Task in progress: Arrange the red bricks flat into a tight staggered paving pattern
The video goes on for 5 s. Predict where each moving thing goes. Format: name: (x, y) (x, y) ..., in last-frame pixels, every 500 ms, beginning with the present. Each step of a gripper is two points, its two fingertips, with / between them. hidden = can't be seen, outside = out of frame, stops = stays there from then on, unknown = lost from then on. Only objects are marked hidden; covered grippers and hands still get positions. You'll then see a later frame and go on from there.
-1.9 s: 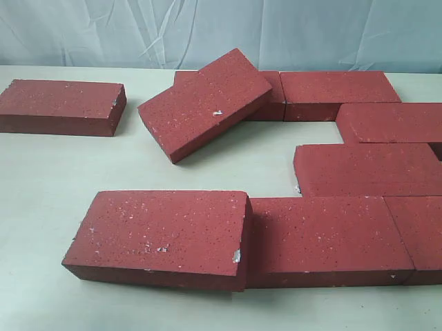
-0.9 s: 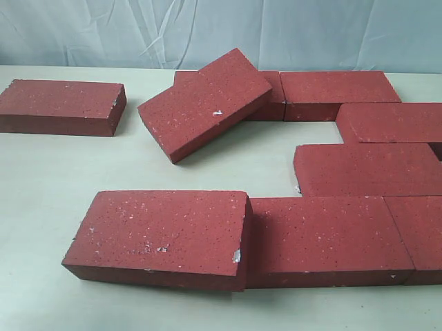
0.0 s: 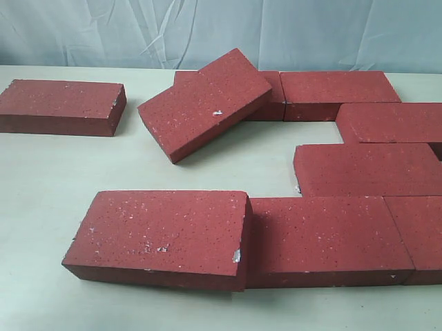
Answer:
red brick with white chip: (205, 107) (205, 107) (205, 107) (205, 107) (205, 107) (205, 107) (205, 107) (205, 107) (205, 107) (204, 108) (196, 113)
robot's right gripper: outside outside (400, 122)/(400, 122) (303, 123)/(303, 123) (273, 78)/(273, 78) (263, 45)/(263, 45) (254, 79)/(254, 79) (259, 80)/(259, 80) (264, 50)/(264, 50) (269, 51)/(269, 51) (252, 89)/(252, 89)

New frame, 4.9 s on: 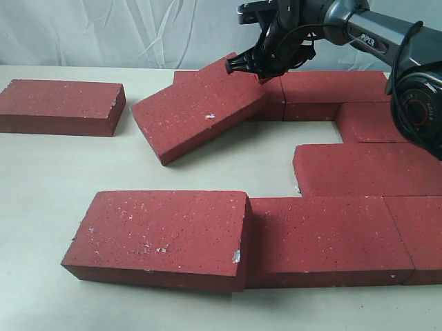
red brick with white chip: (199, 110) (183, 121) (167, 132) (160, 137) stops
robot's right gripper: (257, 82)/(257, 82) (231, 113)/(231, 113) (220, 115)/(220, 115) (226, 85)/(226, 85) (246, 85)/(246, 85) (251, 79)/(251, 79) (258, 108)/(258, 108) (261, 109)/(261, 109) (260, 107)/(260, 107) stops

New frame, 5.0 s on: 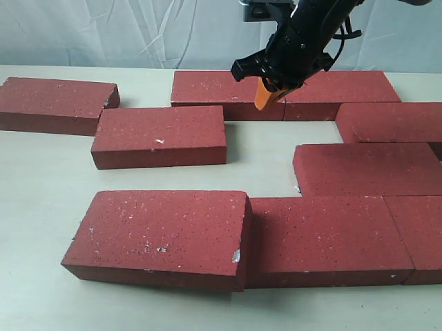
robot's left gripper: outside outside outside outside outside outside (1, 160)/(2, 160) (23, 172)/(24, 172) (26, 150)/(27, 150) (38, 157)/(39, 157) (70, 148)/(71, 148)
robot's right gripper: (258, 106)/(258, 106) (258, 106)/(258, 106) (258, 106)/(258, 106) (258, 106)/(258, 106) (257, 104)/(257, 104) (257, 104)/(257, 104) (259, 102)/(259, 102) (269, 104)/(269, 104) stops

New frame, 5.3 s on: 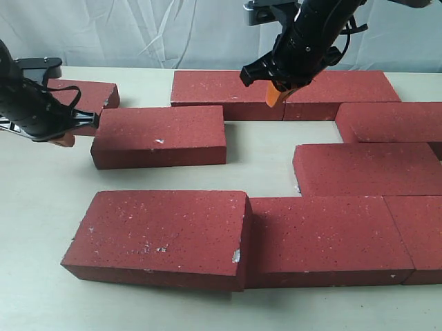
red brick with white chip: (160, 137) (160, 137) (170, 134) (182, 135) (194, 135) stops
robot's left gripper: (73, 142)/(73, 142) (80, 151)/(80, 151) (109, 150)/(109, 150) (129, 150)/(130, 150) (109, 147)/(109, 147) (102, 153)/(102, 153) (115, 150)/(116, 150) (130, 140)/(131, 140) (128, 141)/(128, 141) stops
robot's right gripper: (269, 103)/(269, 103) (270, 112)/(270, 112) (270, 112)/(270, 112) (270, 112)/(270, 112) (266, 114)/(266, 114) (222, 131)/(222, 131) (205, 160)/(205, 160) (204, 158)/(204, 158) (201, 152)/(201, 152) (202, 167)/(202, 167) (200, 163)/(200, 163)

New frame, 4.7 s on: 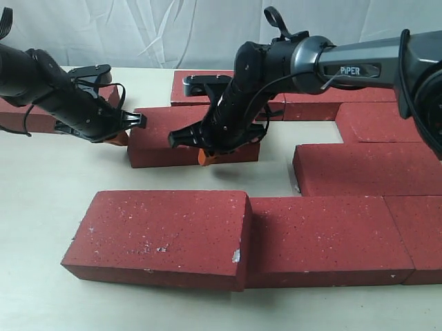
red brick with white chip: (194, 135) (193, 134) (192, 133) (190, 131) (190, 131) (201, 131) (215, 131) (228, 132) (238, 132) (254, 132) (279, 131)
robot's left gripper: (128, 142)/(128, 142) (124, 143)/(124, 143) (124, 142)/(124, 142) (124, 141)/(124, 141) (126, 139)/(126, 139) (144, 140)/(144, 140) (157, 138)/(157, 138) (165, 134)/(165, 134) (177, 147)/(177, 147) (182, 145)/(182, 145) (218, 143)/(218, 143)
robot's right gripper: (200, 162)/(200, 162) (200, 162)/(200, 162) (198, 159)/(198, 159) (198, 162)/(198, 162) (211, 133)/(211, 133) (234, 122)/(234, 122) stops

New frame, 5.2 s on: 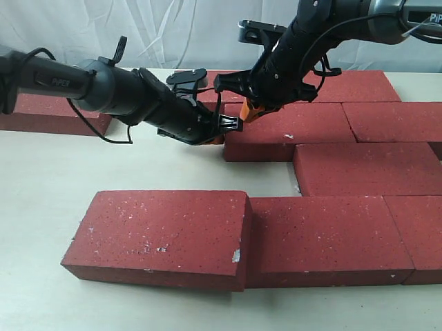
speckled red brick: (162, 239) (162, 239) (162, 239) (162, 239) (162, 239) (162, 239) (162, 239) (146, 236) (126, 233) (126, 233) (124, 227)
robot's left gripper: (225, 141)/(226, 141) (219, 140)/(219, 140) (154, 123)/(154, 123) (123, 116)/(123, 116) (101, 132)/(101, 132) (64, 172)/(64, 172) (53, 201)/(53, 201) (50, 207)/(50, 207) (26, 206)/(26, 206) (27, 206)/(27, 206) (44, 215)/(45, 215)
robot's right gripper: (239, 120)/(239, 120) (238, 124)/(238, 124) (238, 138)/(238, 138) (245, 160)/(245, 160) (258, 156)/(258, 156) (276, 178)/(276, 178) (264, 235)/(264, 235) (227, 241)/(227, 241) (188, 213)/(188, 213) (164, 293)/(164, 293) (173, 278)/(173, 278)

